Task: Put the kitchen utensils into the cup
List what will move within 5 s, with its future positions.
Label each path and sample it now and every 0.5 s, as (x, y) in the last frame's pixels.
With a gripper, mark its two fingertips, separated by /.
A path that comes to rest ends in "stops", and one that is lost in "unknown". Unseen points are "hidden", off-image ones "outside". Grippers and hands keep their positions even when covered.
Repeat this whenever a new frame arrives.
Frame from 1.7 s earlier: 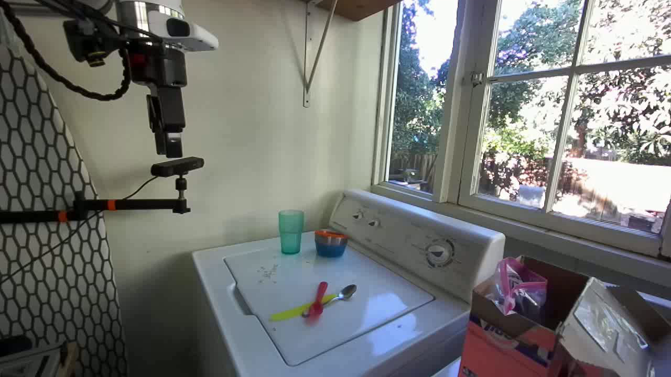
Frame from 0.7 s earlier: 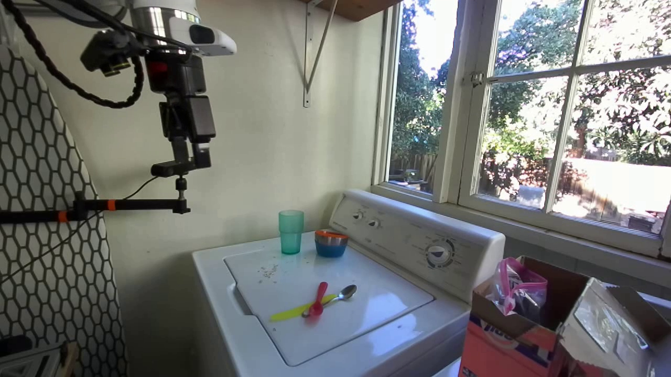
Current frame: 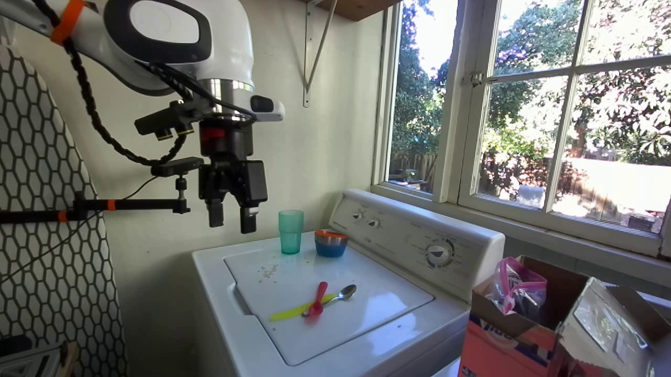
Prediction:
gripper: (248, 233)/(218, 228) (267, 255)/(231, 248) (294, 288)/(260, 278) (297, 288)/(263, 279) (333, 306)/(297, 300) (343, 293)/(311, 288) (336, 300)/(306, 293) (334, 303)/(306, 295) (335, 310)/(309, 296) (330, 311)/(306, 297) (326, 305)/(315, 299)

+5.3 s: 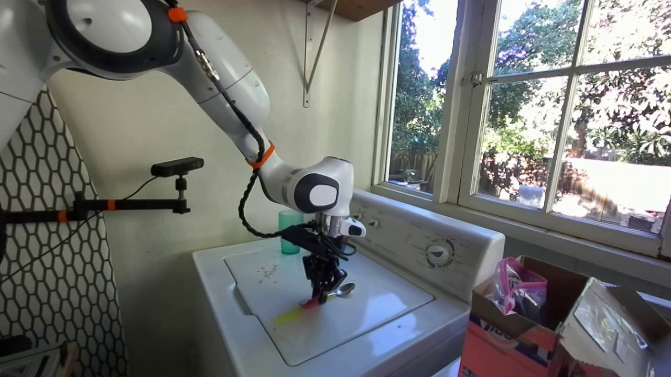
red plastic spoon: (316, 298) (316, 297) (317, 284) (309, 282) (310, 284) (308, 278) (301, 263) (309, 245) (321, 227) (322, 221) (322, 212)
yellow-green plastic knife: (301, 309) (301, 311) (304, 296) (299, 293) (300, 294) (297, 288) (294, 272) (304, 254) (319, 238) (323, 231) (327, 222)
metal spoon: (331, 295) (330, 294) (329, 280) (320, 279) (320, 281) (317, 276) (307, 261) (314, 242) (324, 225) (324, 220) (322, 214)
gripper: (322, 302)/(316, 299) (323, 302)/(317, 299) (324, 287)/(317, 285) (314, 286)/(307, 284) (315, 288)/(307, 285) (315, 288)/(307, 285) (304, 269)/(297, 267) (313, 249)/(306, 248) (323, 230)/(316, 230) (326, 225)/(318, 226) (326, 216)/(319, 217)

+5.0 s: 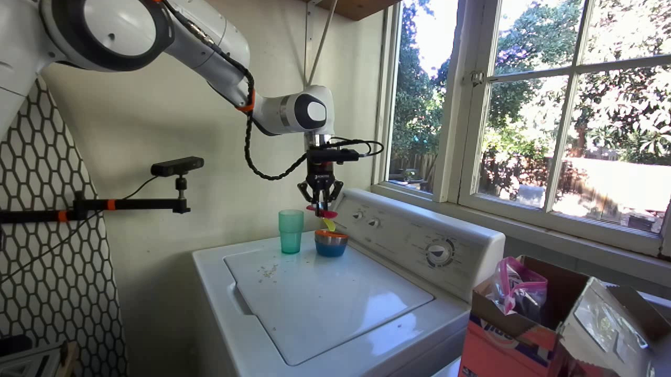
red plastic spoon: (322, 212) (319, 208) (316, 208) (309, 205) (305, 205) (304, 205) (307, 207) stops
yellow-green plastic knife: (327, 222) (328, 218) (327, 217) (320, 212) (317, 210) (318, 210) (321, 210) (321, 208) (320, 206) (321, 204) (322, 200)
metal spoon: (322, 214) (319, 210) (316, 209) (309, 207) stops
gripper: (326, 216)/(319, 217) (322, 211)/(316, 213) (319, 211)/(314, 212) (312, 208)/(307, 209) (307, 208)/(303, 209) (308, 208)/(304, 209) (312, 210)/(308, 211) stops

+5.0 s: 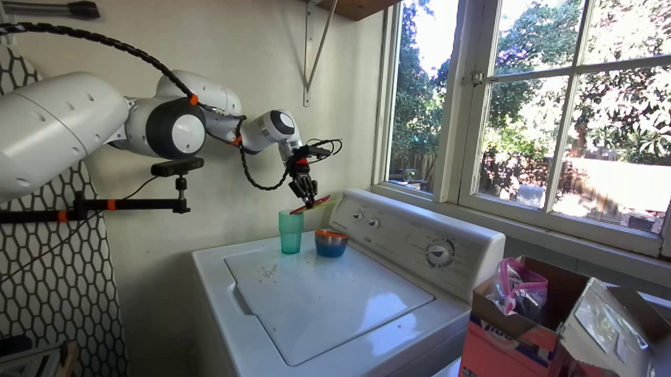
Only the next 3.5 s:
red plastic spoon: (310, 204) (301, 209) (292, 213) (290, 215) (287, 219) (284, 226) stops
yellow-green plastic knife: (322, 200) (318, 200) (315, 199) (315, 197) (315, 201) (313, 213) (311, 253) (310, 260)
metal spoon: (309, 206) (305, 206) (300, 206) (300, 205) (298, 206) (295, 210) (286, 226) (284, 229)
gripper: (315, 207)/(312, 208) (311, 206)/(307, 207) (308, 206)/(304, 205) (309, 204)/(305, 204) (308, 200)/(304, 200) (306, 200)/(303, 199) (309, 199)/(298, 196) (315, 196)/(301, 194)

